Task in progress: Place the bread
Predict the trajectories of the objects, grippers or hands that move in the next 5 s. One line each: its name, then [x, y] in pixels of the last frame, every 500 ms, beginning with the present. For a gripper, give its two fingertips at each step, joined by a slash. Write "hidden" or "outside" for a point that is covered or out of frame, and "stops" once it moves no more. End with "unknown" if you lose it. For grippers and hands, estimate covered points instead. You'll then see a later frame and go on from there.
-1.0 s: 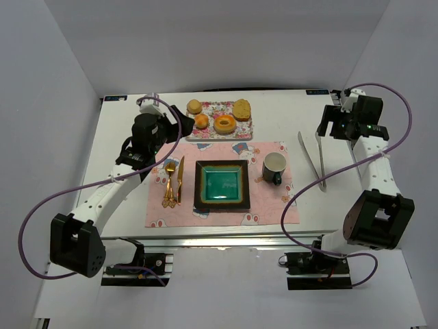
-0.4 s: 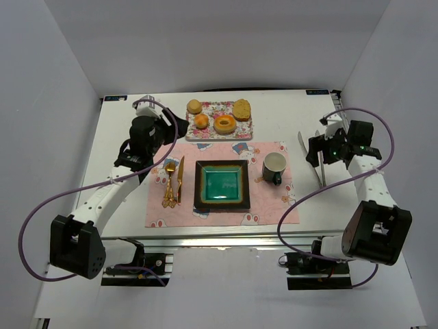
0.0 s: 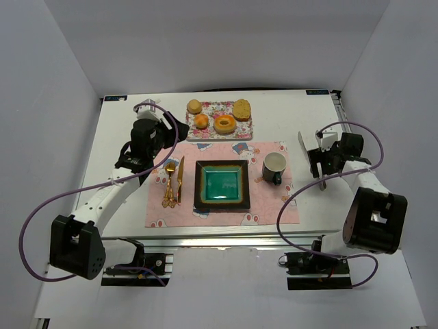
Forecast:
metal tongs: [314, 160] [314, 160] [312, 152] [286, 120] [275, 110] [269, 113] [266, 116] [264, 120] stops
robot's right gripper: [312, 170]/[331, 165] [311, 168]/[327, 165] [316, 165]/[318, 165] [295, 119]/[298, 116] [275, 114]/[279, 111] [269, 119]/[273, 114] [267, 123]/[270, 116] [265, 125]/[268, 118] stops

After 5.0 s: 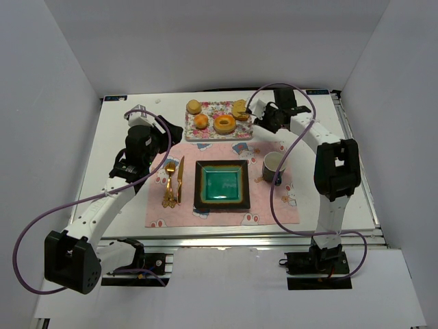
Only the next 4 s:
metal tongs: [264, 119] [265, 124] [260, 118] [247, 141] [245, 179] [254, 186] [249, 165] [316, 147] [316, 163]
bread slice: [240, 110] [240, 110] [238, 106] [220, 131] [220, 173] [225, 183] stops
robot's left gripper: [168, 135]/[181, 128] [168, 135]/[181, 128] [167, 134]/[180, 127] [164, 133]/[178, 126] [164, 138]/[177, 131] [162, 140]/[175, 133] [166, 138]/[175, 133] [183, 151]/[195, 147] [196, 174]/[208, 172]
robot's right gripper: [266, 127]/[269, 119] [267, 130]/[269, 124] [268, 123]/[268, 121] [267, 134]/[267, 133] [267, 183]/[267, 181] [268, 191]/[268, 182] [267, 172]/[267, 171] [316, 145]/[318, 145] [312, 168]/[325, 168]

